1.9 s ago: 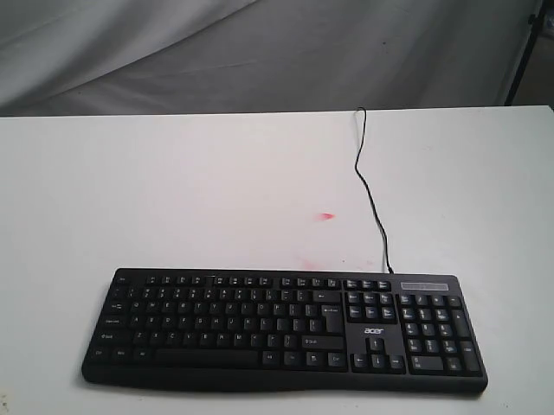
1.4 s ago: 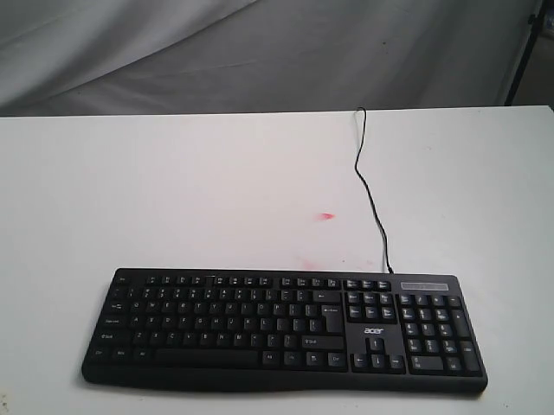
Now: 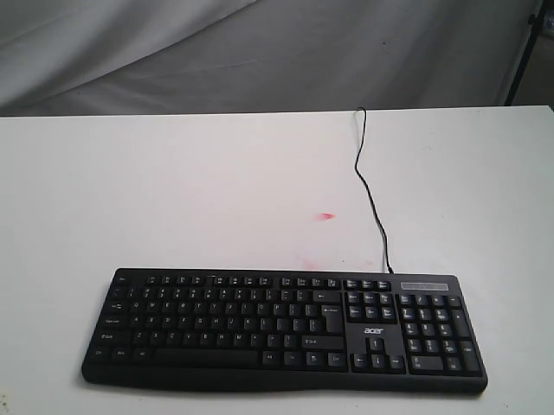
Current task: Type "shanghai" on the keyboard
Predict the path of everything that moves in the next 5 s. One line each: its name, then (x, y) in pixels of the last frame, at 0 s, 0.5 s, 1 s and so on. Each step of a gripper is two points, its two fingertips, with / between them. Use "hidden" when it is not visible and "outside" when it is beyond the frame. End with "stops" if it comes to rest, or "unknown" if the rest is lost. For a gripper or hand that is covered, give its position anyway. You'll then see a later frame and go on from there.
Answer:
black robot gripper: outside outside outside outside outside outside outside outside outside (211, 94)/(214, 98) (145, 209)/(147, 213)

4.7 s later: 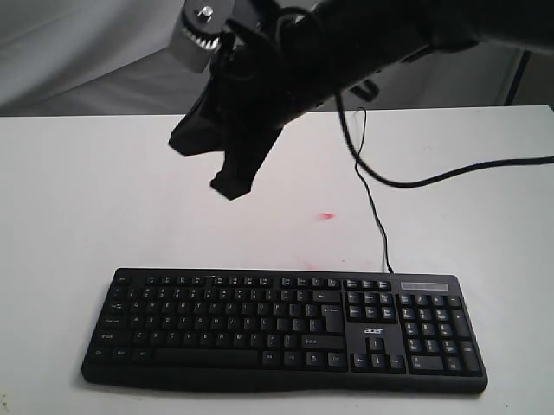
black robot gripper: (170, 141)/(172, 145) (128, 254)/(131, 259) (129, 282)/(131, 286) (130, 309)/(132, 313) (127, 306)/(130, 310) (131, 311)/(134, 315) (136, 316)/(139, 319) (139, 317)/(142, 320) (142, 319)/(145, 322) (143, 320)/(145, 323) (129, 298)/(132, 302)

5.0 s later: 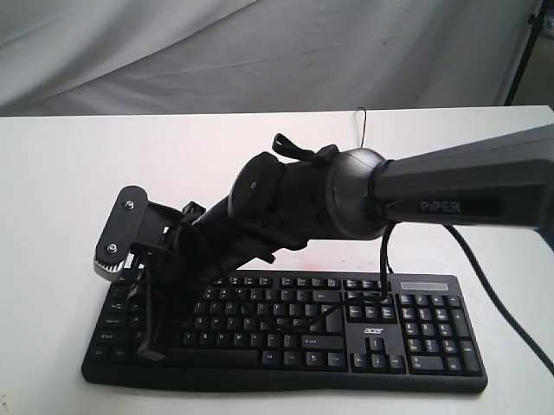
black robot gripper: (129, 298)/(132, 302) (150, 281)/(152, 284) (190, 278)/(192, 282) (196, 282)/(198, 285) (203, 316)/(205, 320) (203, 314)/(205, 317) (203, 318)/(206, 322) (205, 320)/(208, 323) (207, 321)/(209, 325) (198, 315)/(201, 318) (150, 310)/(152, 314)

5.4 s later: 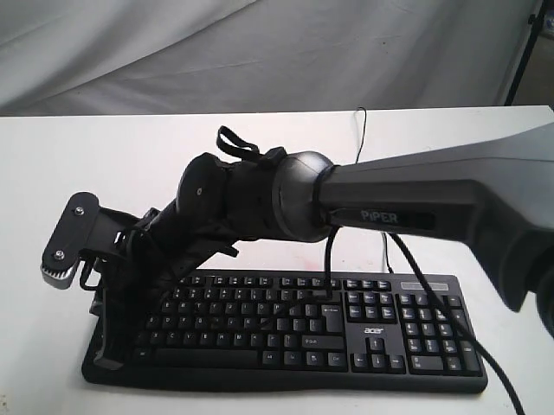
black robot gripper: (91, 309)/(94, 312) (110, 308)/(113, 311) (119, 313)/(121, 317) (121, 315)/(123, 319) (123, 317)/(126, 320) (126, 318)/(128, 322) (127, 319)/(130, 323) (127, 319)/(130, 322) (115, 292)/(117, 296) (165, 275)/(168, 278) (188, 287)/(191, 291)

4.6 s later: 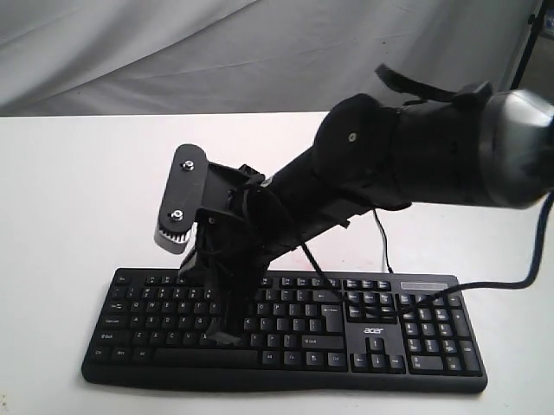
black robot gripper: (179, 272)/(182, 276) (190, 291)/(193, 294) (198, 310)/(201, 313) (206, 325)/(208, 329) (210, 333)/(213, 336) (211, 333)/(213, 336) (211, 333)/(214, 336) (211, 334)/(214, 337) (212, 336)/(214, 339) (208, 335)/(210, 338) (186, 322)/(189, 325)

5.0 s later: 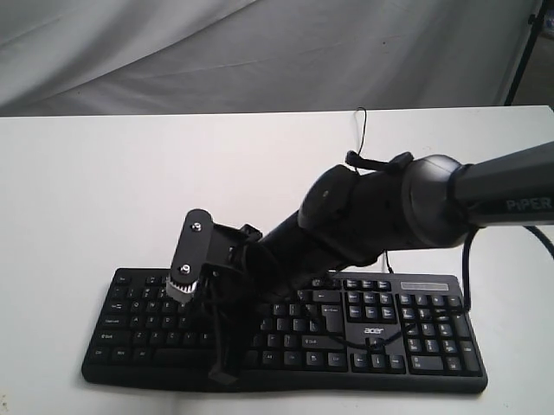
black robot gripper: (186, 322)/(189, 325) (179, 313)/(181, 316) (180, 314)/(182, 317) (184, 318)/(187, 321) (186, 320)/(189, 324) (187, 320)/(190, 323) (182, 311)/(185, 315) (178, 302)/(180, 306) (191, 301)/(193, 304) (200, 308)/(203, 311) (202, 314)/(205, 318)

